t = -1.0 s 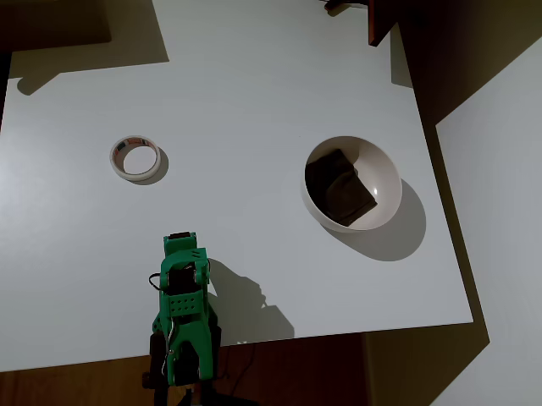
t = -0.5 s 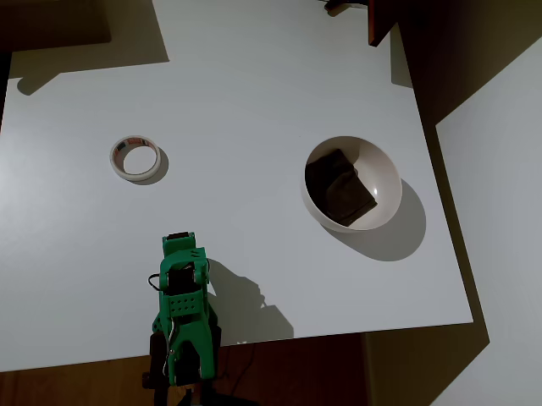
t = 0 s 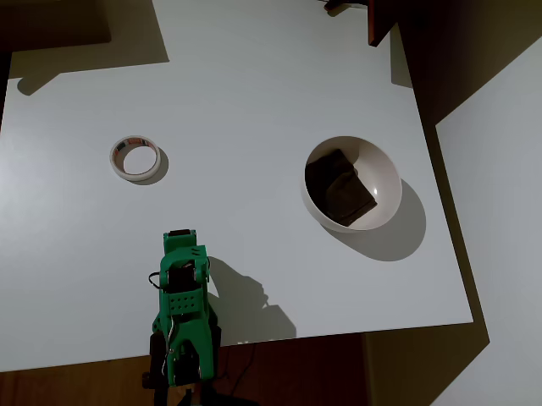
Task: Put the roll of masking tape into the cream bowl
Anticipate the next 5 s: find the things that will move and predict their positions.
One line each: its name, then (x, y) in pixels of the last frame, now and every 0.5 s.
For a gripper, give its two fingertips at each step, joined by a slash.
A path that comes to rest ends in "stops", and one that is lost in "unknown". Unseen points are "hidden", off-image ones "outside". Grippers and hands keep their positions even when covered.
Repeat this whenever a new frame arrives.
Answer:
roll of masking tape: (135, 158) (135, 158) (135, 158) (135, 158) (135, 158) (135, 158) (138, 157) (153, 153) (181, 146) (209, 138) (321, 144)
gripper: (183, 237)/(183, 236) (170, 213)/(170, 212) (151, 198)/(146, 173) (161, 186)/(158, 162) (147, 178)/(143, 154) (148, 181)/(145, 158) (147, 183)/(145, 168) (144, 182)/(144, 179) (137, 158)/(137, 155) (188, 159)/(189, 155) (304, 163)/(306, 161)

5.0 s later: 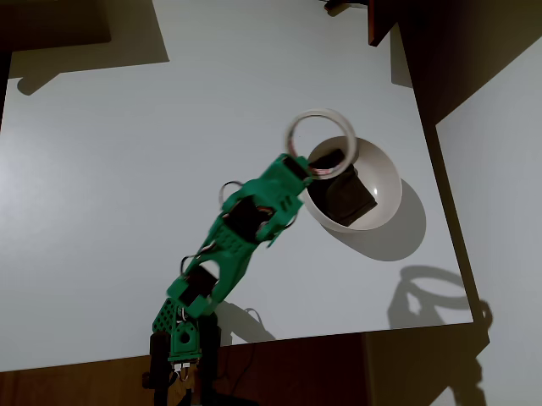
roll of masking tape: (321, 144) (362, 157) (358, 181) (351, 189) (346, 194) stops
gripper: (304, 163)/(306, 161) (345, 172)/(348, 170) (343, 191)/(346, 190) (339, 188)/(360, 179) (304, 153)/(304, 153) (201, 127)/(201, 127) (165, 182)/(165, 182) (179, 208)/(179, 208) (180, 228)/(180, 228) (182, 242)/(182, 242) (183, 242)/(183, 242)

